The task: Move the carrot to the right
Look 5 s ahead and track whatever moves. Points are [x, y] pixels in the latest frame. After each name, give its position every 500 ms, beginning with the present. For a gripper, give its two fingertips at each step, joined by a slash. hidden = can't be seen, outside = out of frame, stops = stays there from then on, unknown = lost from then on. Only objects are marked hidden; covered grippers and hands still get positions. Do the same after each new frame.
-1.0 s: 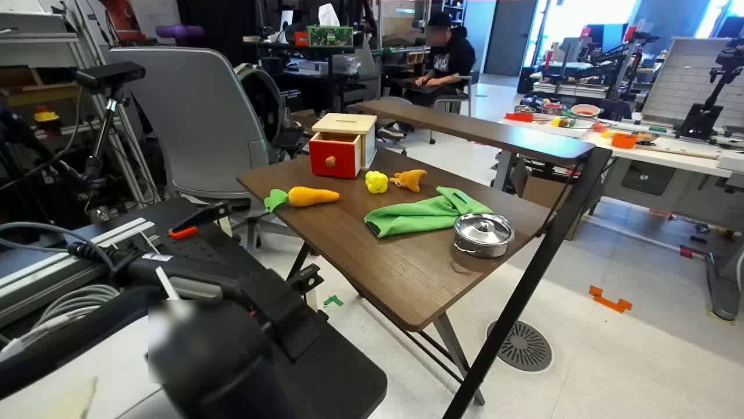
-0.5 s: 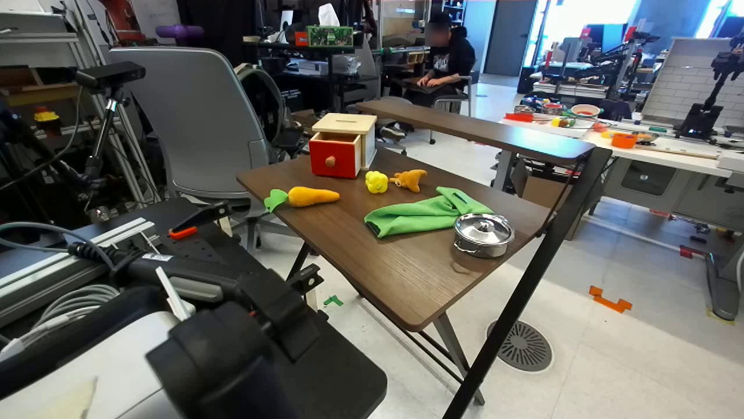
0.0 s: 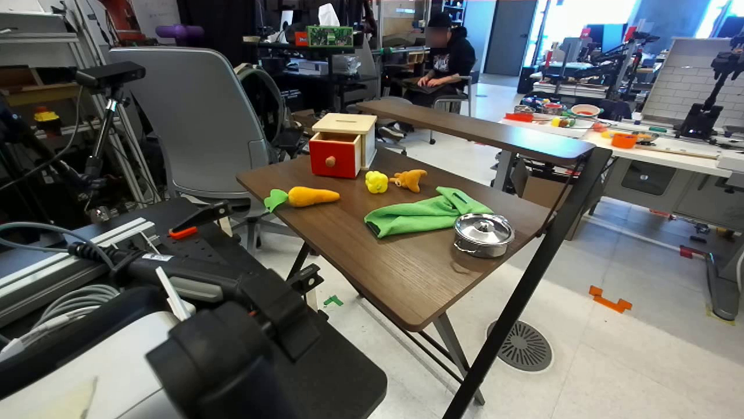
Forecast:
orange plush carrot: [303, 198] [303, 198] [303, 198] [303, 198] [303, 198] [303, 198] [303, 198] [303, 198] [303, 198] [305, 196] [316, 187]
gripper: outside outside [265, 5]/[231, 4] [298, 76]/[273, 76] [304, 126]/[283, 128] [299, 154]/[278, 155] [316, 155]/[301, 152] [316, 173]/[305, 165] [313, 189]/[302, 176] [303, 199]/[296, 190] [315, 191]/[313, 189]

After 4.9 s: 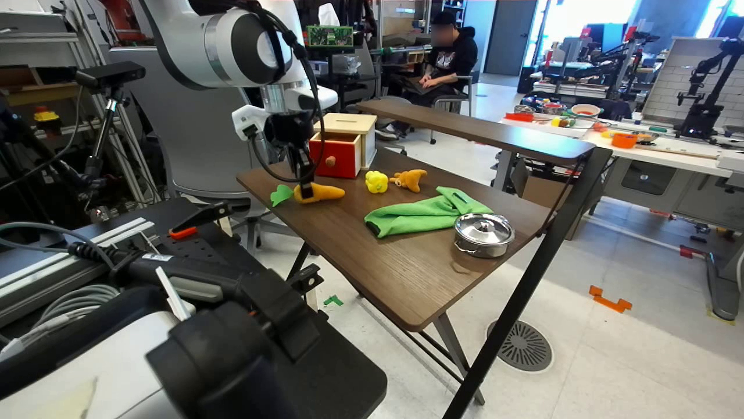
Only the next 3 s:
orange plush carrot: [309, 193] [335, 171] [369, 180] [400, 214] [408, 233] [411, 247] [414, 261]
gripper: [308, 196]/[306, 193] [332, 172]/[330, 170] [361, 183]/[360, 180] [394, 218]/[392, 215] [397, 248]/[397, 244] [406, 266]/[404, 258] [414, 257]/[410, 231]

